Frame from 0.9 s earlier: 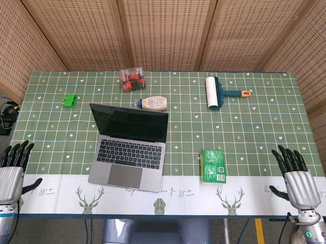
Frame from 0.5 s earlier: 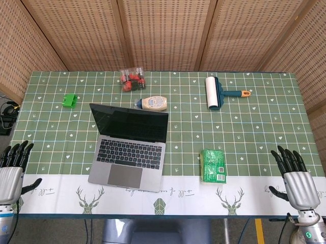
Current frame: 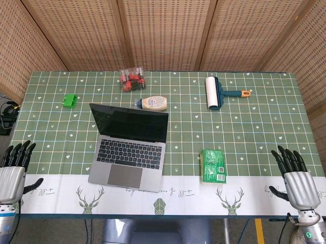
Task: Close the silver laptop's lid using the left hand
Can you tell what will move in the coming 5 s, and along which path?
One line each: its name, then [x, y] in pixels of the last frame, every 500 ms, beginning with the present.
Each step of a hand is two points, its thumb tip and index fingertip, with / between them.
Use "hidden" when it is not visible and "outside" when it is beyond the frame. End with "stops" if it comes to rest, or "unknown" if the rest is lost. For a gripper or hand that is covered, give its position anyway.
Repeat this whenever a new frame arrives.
silver laptop: [128, 148] [128, 148] [128, 148] [128, 148] [128, 148] [128, 148] [128, 154] [127, 160] [127, 162] stops
left robot hand: [43, 179]/[35, 144] [53, 161]/[53, 133] [84, 131]/[96, 109] [107, 117]/[120, 96] [113, 120]/[126, 101] [116, 121]/[128, 108] [118, 124]/[127, 117] [118, 133]/[126, 130] [116, 150]/[124, 148] [115, 165]/[123, 164] [117, 177]/[125, 176]
right robot hand: [269, 187]/[271, 151] [272, 185]/[276, 148] [278, 182]/[284, 145] [282, 180]/[289, 143] [284, 179]/[293, 142] [285, 178]/[294, 142] [284, 179]/[292, 142] [283, 180]/[291, 143] [281, 181]/[289, 144] stops

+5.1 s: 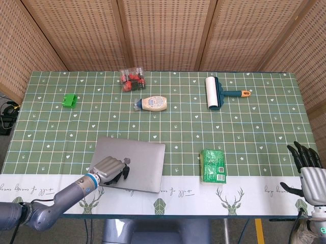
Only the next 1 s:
left robot hand: [117, 180]/[125, 178] [116, 180]/[123, 179] [114, 169]/[126, 155]

